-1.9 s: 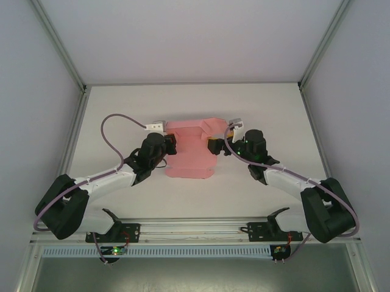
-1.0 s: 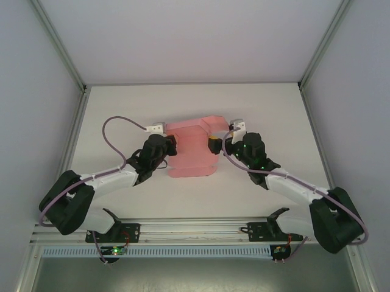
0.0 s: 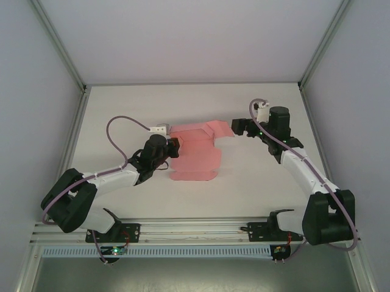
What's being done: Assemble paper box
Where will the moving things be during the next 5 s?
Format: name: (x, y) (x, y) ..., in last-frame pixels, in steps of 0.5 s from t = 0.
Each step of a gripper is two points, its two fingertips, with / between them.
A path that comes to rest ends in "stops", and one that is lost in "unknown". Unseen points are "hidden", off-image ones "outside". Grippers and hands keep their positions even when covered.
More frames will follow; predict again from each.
pink paper box: (196, 149) (196, 151) (195, 152) (193, 154) (194, 152) (196, 149) (200, 144) (207, 137) (210, 129) (208, 135) (205, 141)
robot's left gripper: (178, 140)/(178, 140) (178, 141)/(178, 141) (180, 139)/(180, 139) (180, 141)/(180, 141) (181, 141)/(181, 141) (181, 141)/(182, 141) (183, 139)/(183, 139) (184, 136)/(184, 136) (185, 131)/(185, 131) (185, 135)/(185, 135) (184, 138)/(184, 138)
robot's right gripper: (234, 120)/(252, 118) (225, 125)/(241, 122) (217, 138)/(229, 131) (210, 144)/(219, 136) (206, 146)/(214, 137) (208, 135)/(214, 132) (216, 128)/(216, 128) (221, 118)/(221, 118) (223, 107)/(223, 107) (218, 115)/(220, 114) (218, 120)/(223, 117)

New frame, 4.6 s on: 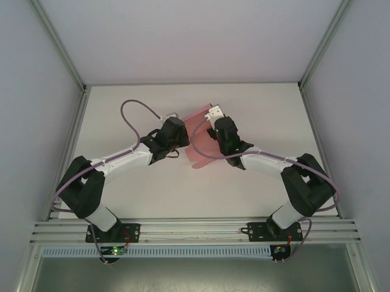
pink paper box: (207, 136) (204, 142) (201, 148) (197, 154) (178, 162) (169, 157) (182, 153) (185, 155) (191, 161) stops
robot's left gripper: (184, 136)/(184, 136) (185, 139)/(185, 138) (182, 140)/(182, 140) (180, 144)/(180, 144) (183, 141)/(183, 141) (185, 147)/(185, 147) (197, 152)/(197, 152) (204, 155)/(203, 155) (211, 154)/(208, 159) (214, 150)/(208, 159) (214, 128)/(210, 150)
robot's right gripper: (217, 116)/(220, 114) (218, 120)/(223, 117) (215, 123)/(230, 115) (209, 128)/(227, 115) (235, 127)/(256, 122) (241, 131)/(262, 126) (244, 131)/(266, 127) (246, 131)/(268, 128) (246, 132)/(268, 128) (247, 132)/(269, 129) (255, 131)/(278, 132)

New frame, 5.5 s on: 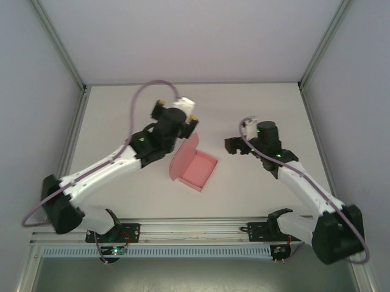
pink paper box: (193, 162) (193, 162) (195, 158) (198, 151) (200, 147) (200, 147) (200, 147) (201, 147) (200, 145) (197, 140) (195, 136)
robot's left gripper: (166, 105)/(190, 117) (124, 139)/(150, 137) (120, 144)/(144, 140) (121, 145)/(145, 140) (137, 142)/(160, 142) (164, 133)/(182, 141) (178, 132)/(186, 139) (180, 136)/(184, 139) (182, 136)/(182, 136) (179, 131)/(179, 132) (175, 124)/(176, 124)
robot's right gripper: (227, 139)/(246, 134) (201, 151)/(210, 143) (204, 154)/(207, 151) (215, 151)/(217, 151) (214, 150)/(222, 151) (214, 135)/(233, 125) (211, 134)/(220, 119) (214, 135)/(219, 127) (219, 133)/(220, 131) (215, 128)/(216, 128) (210, 123)/(210, 123)

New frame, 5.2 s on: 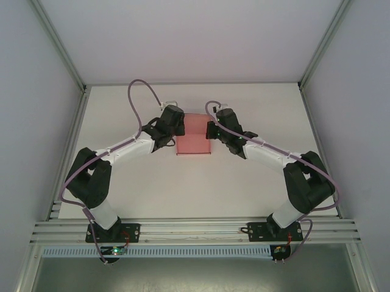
pink paper box: (194, 134) (196, 134) (195, 137) (195, 143) (196, 147) (197, 147) (195, 149) (194, 149) (193, 150) (192, 152) (191, 154)
robot's left gripper: (177, 123)/(177, 123) (178, 124)/(179, 124) (180, 128)/(180, 128) (180, 134)/(180, 134) (179, 147)/(182, 147) (167, 149)/(182, 151) (145, 135)/(167, 130) (159, 138)/(177, 129) (175, 140)/(188, 132) (175, 144)/(184, 138) (175, 147)/(182, 142)
robot's right gripper: (210, 123)/(210, 123) (209, 122)/(209, 122) (209, 127)/(209, 127) (209, 134)/(210, 134) (212, 137)/(212, 137) (214, 138)/(214, 138) (212, 140)/(212, 140) (211, 141)/(211, 141) (208, 141)/(208, 141) (207, 149)/(210, 148) (207, 154)/(213, 152)

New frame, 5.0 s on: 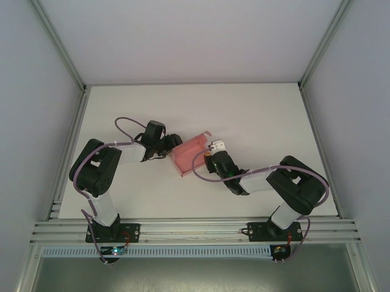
pink paper box: (191, 154) (193, 148) (194, 142) (196, 141) (197, 140) (198, 139) (199, 138) (200, 140) (199, 147) (196, 152) (194, 154)
robot's left gripper: (175, 147)/(182, 142) (176, 143)/(185, 138) (156, 122)/(172, 117) (160, 124)/(175, 122) (176, 124)/(186, 126) (181, 125)/(188, 127) (184, 127)/(185, 127) (185, 126)/(185, 126) (185, 136)/(185, 136) (182, 153)/(184, 154) (172, 160)/(186, 163)
robot's right gripper: (207, 154)/(213, 152) (206, 153)/(209, 152) (210, 153)/(212, 153) (208, 146)/(217, 146) (215, 128)/(224, 127) (213, 129)/(216, 129) (215, 127)/(215, 127) (212, 130)/(212, 130) (212, 144)/(212, 144) (211, 157)/(211, 157) (211, 160)/(211, 160)

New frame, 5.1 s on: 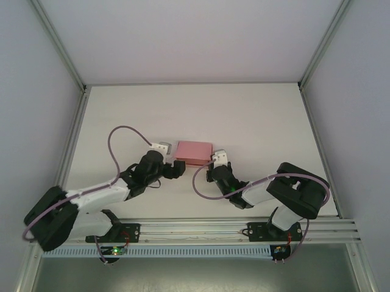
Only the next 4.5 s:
robot's left gripper: (168, 159)/(184, 163) (162, 140)/(182, 136) (179, 144)/(190, 141) (179, 145)/(187, 142) (179, 145)/(185, 143) (179, 145)/(183, 143) (177, 145)/(179, 144) (176, 145)/(177, 145) (176, 145)/(177, 145) (174, 145)/(179, 142)
robot's right gripper: (211, 160)/(211, 160) (210, 160)/(210, 160) (209, 159)/(209, 159) (206, 163)/(216, 159) (211, 169)/(231, 161) (216, 156)/(236, 155) (206, 147)/(223, 148) (200, 150)/(212, 154) (197, 150)/(205, 154) (199, 148)/(204, 151)

